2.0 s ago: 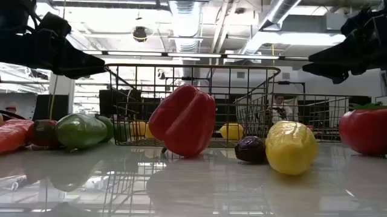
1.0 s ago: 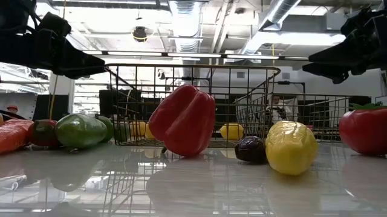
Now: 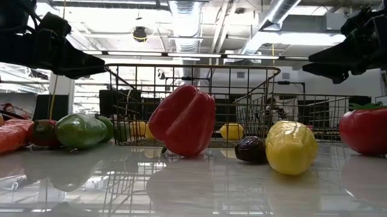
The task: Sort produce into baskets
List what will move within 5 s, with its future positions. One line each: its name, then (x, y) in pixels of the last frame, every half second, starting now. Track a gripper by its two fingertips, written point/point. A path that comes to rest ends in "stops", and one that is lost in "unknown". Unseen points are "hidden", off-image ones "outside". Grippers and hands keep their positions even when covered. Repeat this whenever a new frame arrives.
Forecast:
robot's left gripper: (109, 70)/(105, 65) (109, 70)/(105, 65) (109, 70)/(105, 65) (109, 70)/(105, 65) (110, 56)/(108, 38) (108, 43)/(96, 18) (110, 53)/(106, 32) (111, 46)/(110, 34) (124, 30)/(117, 12) (103, 49)/(91, 28) (50, 81)/(31, 54)
robot's right gripper: (308, 62)/(302, 71) (308, 62)/(302, 71) (308, 62)/(302, 71) (308, 62)/(302, 71) (307, 63)/(301, 70) (300, 55)/(299, 63) (300, 33)/(300, 47) (298, 47)/(296, 62) (297, 12)/(294, 31) outside/(280, 13) outside/(281, 9)

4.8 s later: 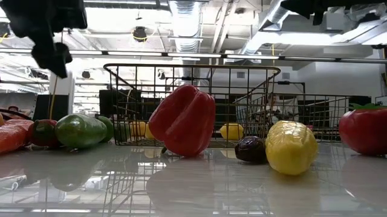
red chili pepper: (47, 133) (47, 133) (46, 133) (45, 133) (42, 133) (42, 125) (50, 103) (89, 68) (152, 53) (200, 51) (215, 44)
green cucumber: (81, 131) (81, 131) (81, 131) (80, 131) (79, 131) (71, 131) (67, 131) stops
dark green avocado: (102, 129) (102, 129) (102, 129) (102, 129) (102, 129) (107, 130) (114, 130) stops
robot's left gripper: (62, 78)/(51, 55) (16, 85)/outside (36, 114)/outside (41, 129)/(7, 130) (33, 132)/(14, 133) (19, 134)/(18, 134) (8, 87)/(8, 87) (59, 55)/(59, 55) (134, 50)/(134, 50) (199, 42)/(199, 42) (202, 37)/(202, 37)
robot's right gripper: outside/(281, 6) outside/(281, 10) stops

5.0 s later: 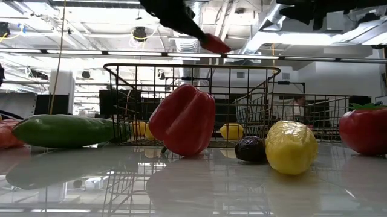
red chili pepper: (215, 44) (190, 58) (184, 83) hidden hidden hidden hidden hidden hidden hidden hidden
orange carrot: (9, 133) (9, 133) (9, 133) (9, 133) (9, 133) (9, 133) (9, 133) (9, 133) (10, 127) (11, 119) (46, 75)
robot's left gripper: (202, 37)/(202, 37) (185, 43)/(184, 42) (185, 45)/(184, 44) (144, 48)/(134, 39) (58, 71)/(37, 67) (33, 105)/outside (22, 108)/outside (27, 119)/outside (7, 138)/outside (18, 126)/outside (58, 77)/(40, 80)

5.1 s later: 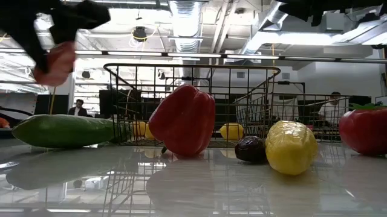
orange carrot: (55, 64) (135, 16) (163, 112) (195, 132) (201, 136) (201, 136) (201, 136) (201, 136) (204, 136) stops
green cucumber: (65, 131) (65, 131) (65, 131) (65, 131) (65, 131) (65, 131) (64, 131) (57, 131) (54, 130) (66, 78) (137, 50)
robot's left gripper: (70, 71)/(53, 71) (151, 16)/(146, 9) (172, 53)/(170, 46) (169, 31)/(158, 18) (74, 57)/(62, 39) (63, 101)/(63, 97) (71, 118)/(75, 113) (68, 134)/(71, 134) (54, 134)/(49, 136) (68, 68)/(62, 69) (151, 33)/(151, 31)

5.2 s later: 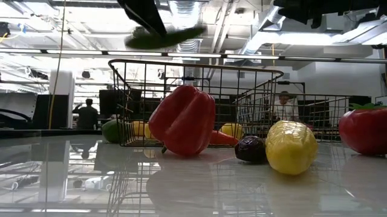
green cucumber: (165, 39) (169, 110) stops
round light green fruit: (121, 131) (121, 131) (121, 131) (121, 131) (121, 131) (121, 131) (126, 127) (141, 106) (157, 85) (189, 74) (226, 78)
robot's left gripper: (163, 39)/(164, 35) (141, 48)/(136, 49) (113, 81)/(108, 85) (119, 106)/(113, 109) (126, 120)/(119, 124) (124, 129)/(116, 134) (122, 130)/(117, 133) (114, 98)/(111, 99) (140, 70)/(143, 70) (187, 74)/(190, 74) (224, 78)/(228, 78)

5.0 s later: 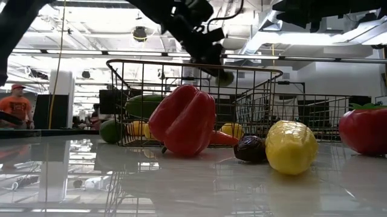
round light green fruit: (224, 78) (244, 77) hidden hidden hidden hidden hidden hidden hidden hidden hidden
robot's left gripper: (222, 78)/(226, 79) (243, 77)/(248, 77) (243, 76)/(250, 77) (221, 52)/(223, 52) (144, 42)/(142, 39) (21, 76)/(11, 68) outside outside outside outside (15, 57)/outside
robot's right gripper: (273, 8)/(277, 18) (273, 8)/(277, 18) (273, 8)/(277, 18) (272, 11)/(277, 20) (272, 12)/(277, 21) (273, 10)/(277, 20) (273, 6)/(278, 15) (274, 2)/(279, 10) outside/(278, 4) stops

